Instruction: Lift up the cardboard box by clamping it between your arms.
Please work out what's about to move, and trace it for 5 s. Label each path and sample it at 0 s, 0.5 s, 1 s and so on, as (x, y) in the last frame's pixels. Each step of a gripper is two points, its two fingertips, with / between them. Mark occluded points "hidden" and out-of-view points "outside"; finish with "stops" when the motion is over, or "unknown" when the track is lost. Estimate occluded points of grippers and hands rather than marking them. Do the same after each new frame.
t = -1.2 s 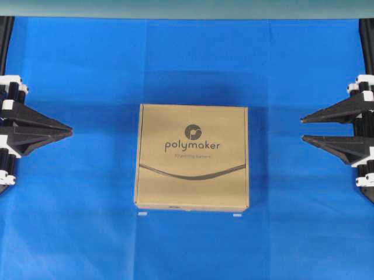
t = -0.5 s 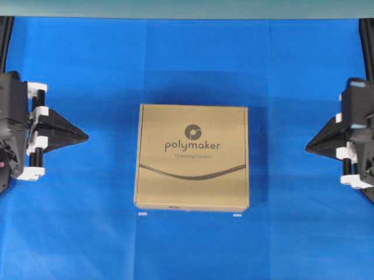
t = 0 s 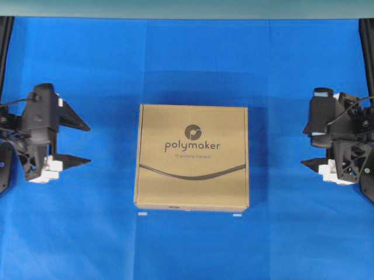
brown Polymaker cardboard box: (192, 157) (193, 157) (195, 157) (192, 157) (189, 157) (191, 153) (193, 142) (196, 134) (196, 137) (195, 142) (196, 156)
left gripper: (90, 129)/(91, 160) (112, 132)/(111, 163) (133, 134)/(132, 165) (140, 135)/(138, 166) (137, 133)/(134, 166) (134, 125)/(132, 161) (129, 109)/(125, 149) (126, 97)/(122, 142) (129, 101)/(125, 144) (132, 109)/(129, 149) (138, 129)/(136, 164)
right gripper: (303, 132)/(300, 162) (282, 135)/(280, 166) (261, 138)/(260, 169) (247, 140)/(247, 172) (245, 140)/(245, 173) (251, 134)/(251, 169) (260, 118)/(262, 157) (270, 106)/(271, 149) (268, 111)/(269, 153) (262, 121)/(263, 160) (256, 137)/(257, 172)

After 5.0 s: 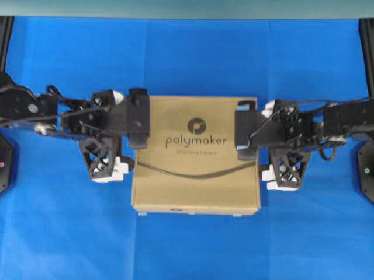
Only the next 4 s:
left gripper: (138, 129)/(136, 164) (139, 135)/(137, 168) (140, 133)/(138, 165) (139, 137)/(137, 168) (128, 136)/(126, 167) (110, 135)/(110, 166) (98, 134)/(98, 165) stops
right gripper: (257, 136)/(257, 171) (251, 141)/(251, 174) (248, 140)/(248, 172) (248, 141)/(248, 172) (263, 136)/(262, 167) (280, 137)/(278, 166) (289, 136)/(286, 163) (297, 133)/(294, 160) (296, 133)/(293, 159)

